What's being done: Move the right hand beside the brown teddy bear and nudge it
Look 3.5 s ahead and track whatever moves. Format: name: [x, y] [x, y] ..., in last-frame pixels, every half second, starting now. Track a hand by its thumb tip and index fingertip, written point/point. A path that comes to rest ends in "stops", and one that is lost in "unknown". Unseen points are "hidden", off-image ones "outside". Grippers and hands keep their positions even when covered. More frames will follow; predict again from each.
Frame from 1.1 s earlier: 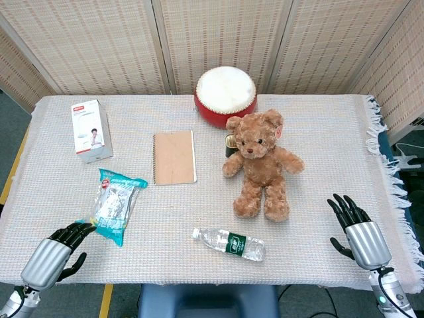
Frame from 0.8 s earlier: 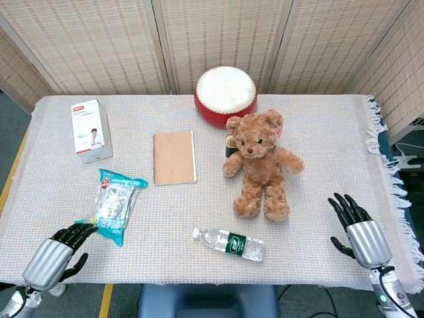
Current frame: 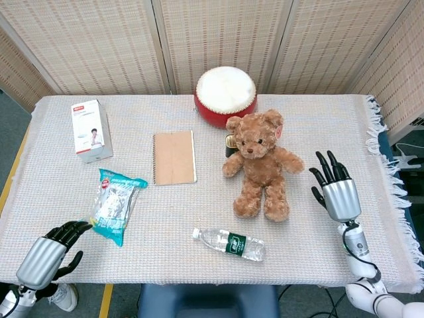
right hand: [313, 187]/[310, 169] [298, 179]/[294, 160] [294, 172]/[290, 156] [294, 171]/[291, 156] [295, 171]/[292, 158] [295, 171]/[292, 157] [297, 172]/[294, 158] [298, 178]/[296, 160]

